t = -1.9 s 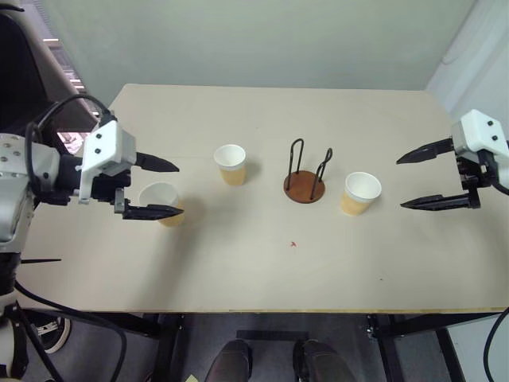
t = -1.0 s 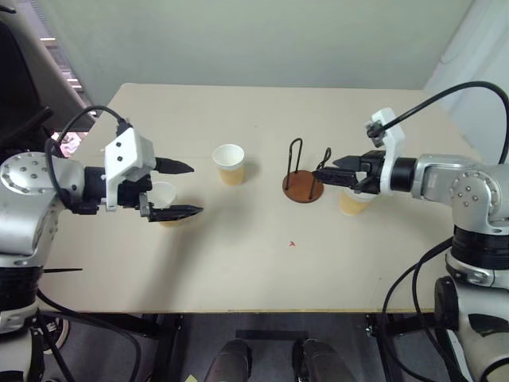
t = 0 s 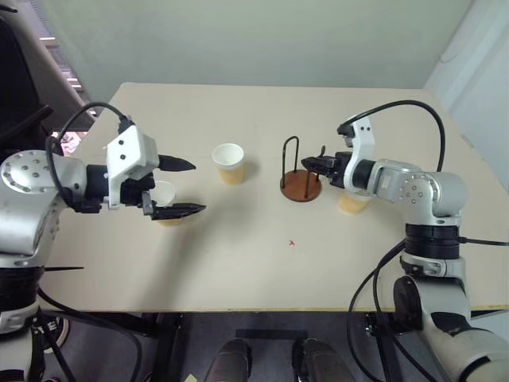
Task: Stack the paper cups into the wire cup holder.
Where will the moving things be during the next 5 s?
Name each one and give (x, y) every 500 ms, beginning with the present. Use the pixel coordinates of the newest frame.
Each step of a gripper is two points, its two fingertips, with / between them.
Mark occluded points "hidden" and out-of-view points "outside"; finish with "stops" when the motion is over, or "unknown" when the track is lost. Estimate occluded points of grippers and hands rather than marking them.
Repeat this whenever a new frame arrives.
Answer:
wire cup holder with wooden base: (301, 174) (299, 189) (290, 229) (290, 236) (288, 236) (292, 237) (292, 237) (292, 236) stops
white and tan paper cup: (357, 193) (359, 193) (357, 192) (361, 192) (359, 191) (364, 193) (364, 177) (332, 174) (310, 189) (299, 203) (291, 216)
left gripper: (196, 168)/(207, 207) (206, 168)/(212, 209) (219, 181)/(219, 222) (224, 182)/(221, 225) (259, 150)/(263, 190) (263, 151)/(268, 190) (254, 149)/(258, 190) (216, 179)/(213, 221) (205, 190)/(201, 233) (194, 191)/(190, 232) (179, 191)/(176, 230)
right gripper: (304, 160)/(301, 162) (311, 177)/(309, 180) (309, 219)/(307, 222) (330, 233)/(325, 252) (363, 186)/(358, 216) (361, 186)/(359, 206) (366, 176)/(362, 186) (347, 174)/(341, 186) (321, 191)/(317, 202) (338, 179)/(341, 203) (367, 157)/(378, 200)

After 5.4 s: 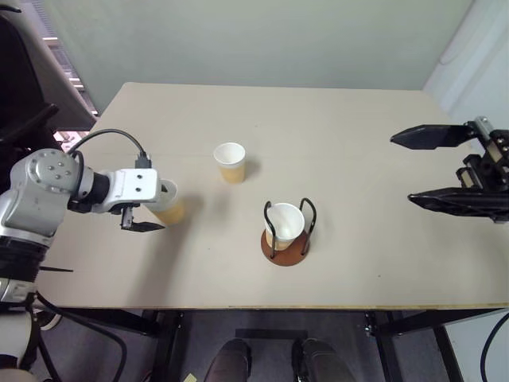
wire cup holder with wooden base: (288, 236) (290, 237) (294, 237) (296, 240) (300, 242) (301, 243) stops
white and tan paper cup: (284, 226) (287, 226) (291, 226) (294, 229) (298, 232) (299, 232) (299, 232) (301, 233) stops
white and tan paper cup: (163, 201) (207, 168) (261, 125) (324, 157) (311, 192) (305, 202) (302, 220) (303, 229) stops
white and tan paper cup: (231, 162) (235, 162) (241, 162) (239, 164) (242, 165) (243, 165) hidden hidden (246, 166) (245, 163) (275, 145)
left gripper: (168, 191)/(165, 228) (203, 166)/(204, 192) (250, 134)/(255, 147) (308, 164)/(311, 176) (296, 198)/(295, 208) (291, 210)/(288, 218) (300, 209)/(277, 224) (286, 188)/(263, 207) (253, 155)/(250, 173) (244, 161)/(243, 170) (266, 146)/(267, 153)
right gripper: (390, 140)/(407, 197) (396, 146)/(407, 202) (405, 152)/(410, 209) (437, 152)/(433, 212) (445, 158)/(436, 218) (449, 160)/(436, 221) (449, 162)/(433, 221) (426, 155)/(408, 208) (390, 142)/(369, 185) (395, 144)/(373, 187) (408, 144)/(387, 190)

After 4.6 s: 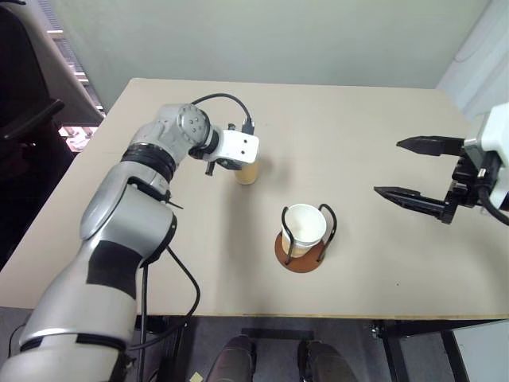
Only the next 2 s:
white and tan paper cup: (245, 162) (282, 140) (325, 197) (315, 211) (304, 225)
left gripper: (243, 162)/(242, 169) (272, 142)/(274, 150) (306, 197)/(304, 204) (304, 201)/(285, 212) (301, 205)/(267, 220)
right gripper: (396, 144)/(374, 188) (411, 144)/(390, 190) (429, 168)/(411, 226) stops

